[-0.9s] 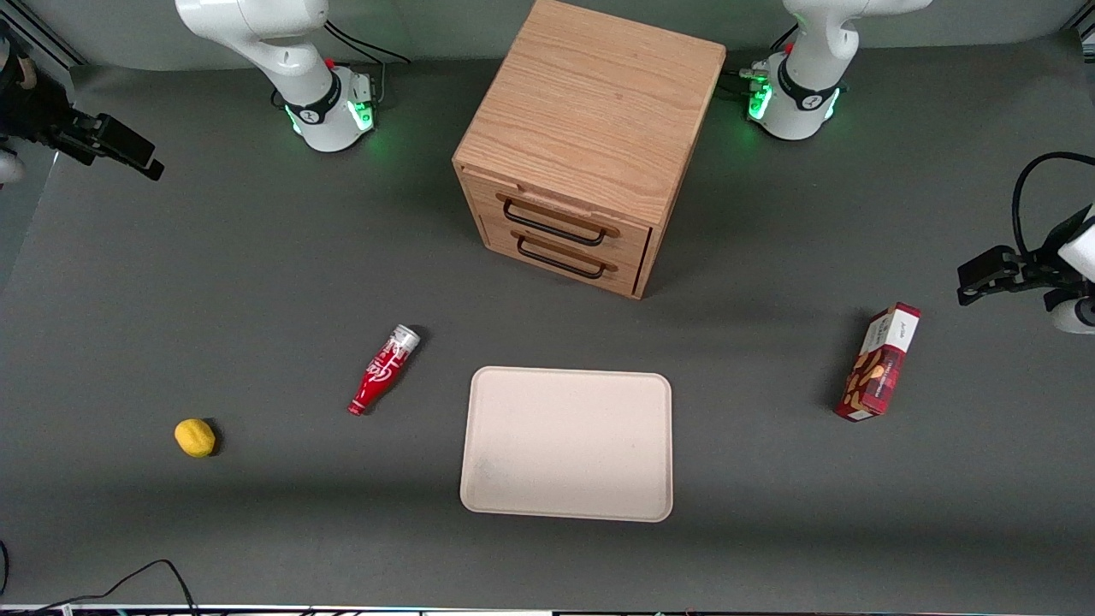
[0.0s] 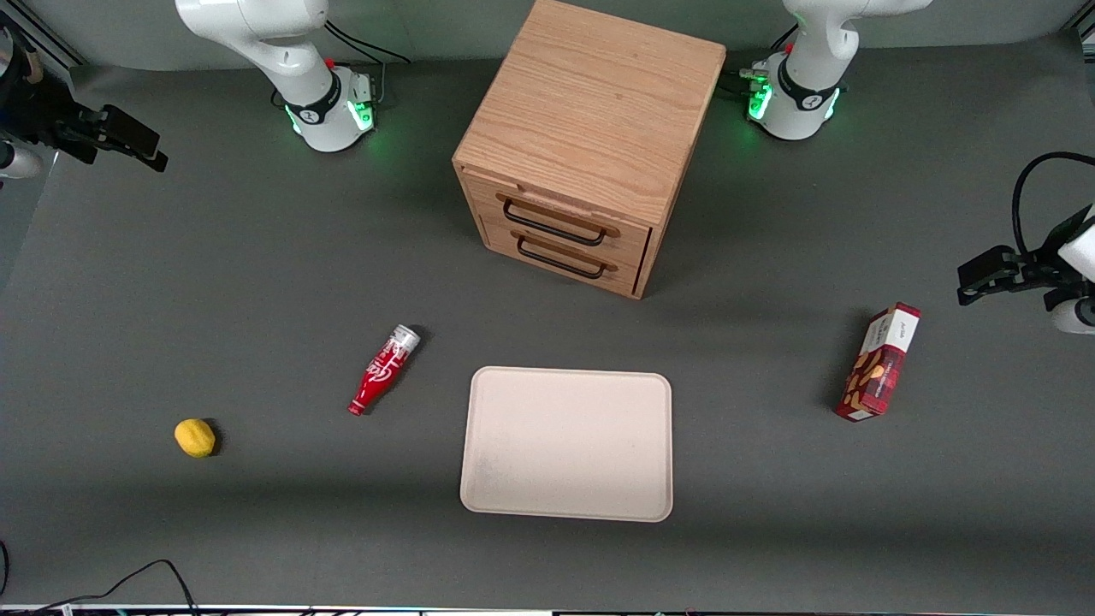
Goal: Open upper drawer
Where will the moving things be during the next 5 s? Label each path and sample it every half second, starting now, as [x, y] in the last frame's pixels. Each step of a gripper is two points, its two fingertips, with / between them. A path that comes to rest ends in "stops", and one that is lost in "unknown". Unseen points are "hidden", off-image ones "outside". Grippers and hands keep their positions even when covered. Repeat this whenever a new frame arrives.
upper wooden drawer with black handle: [582, 149] [582, 149] [582, 149] [582, 149] [582, 149] [582, 149] [582, 149] [582, 149] [582, 149] [575, 165] [565, 190]
gripper: [98, 159]/[163, 166] [120, 152]/[187, 151] [219, 160]/[281, 137] [319, 198]/[359, 144] [403, 230]/[435, 175] [480, 274]/[508, 222] [519, 292]/[545, 244] [534, 272]/[558, 224] [534, 272]/[559, 224] [529, 294]/[555, 247] [516, 326]/[545, 281]

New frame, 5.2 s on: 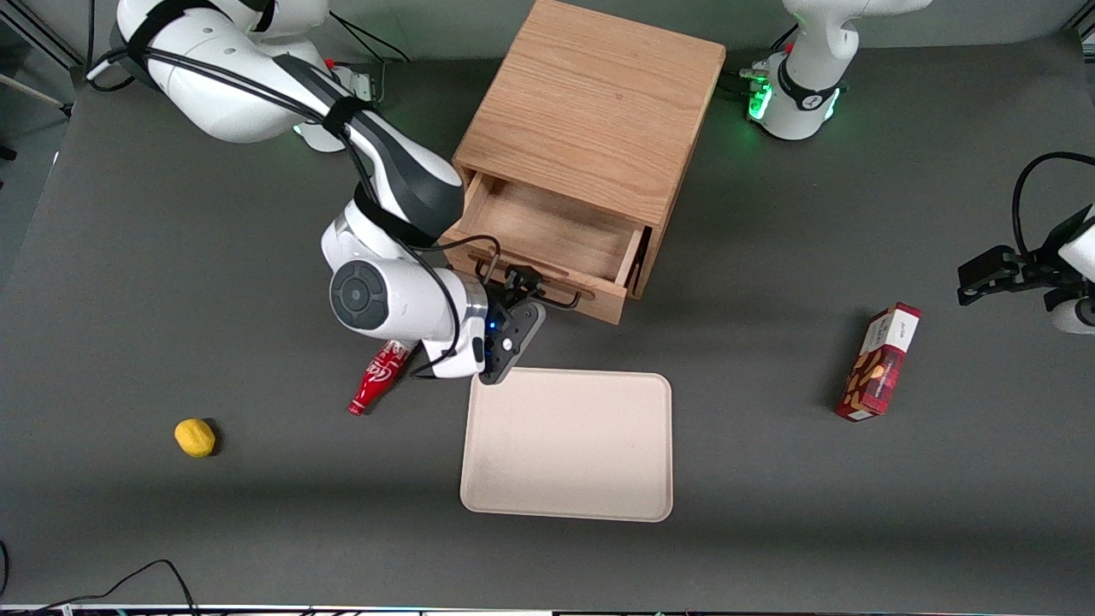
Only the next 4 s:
upper wooden drawer with black handle: [561, 200] [552, 224] [543, 247] [534, 268] [529, 279] stops
gripper: [511, 337]/[541, 293] [501, 360]/[533, 317] [485, 385]/[517, 344] [472, 404]/[507, 363] [458, 417]/[494, 376] [433, 417]/[472, 371] [346, 338]/[402, 294] [142, 236]/[212, 220] [143, 193]/[205, 193]

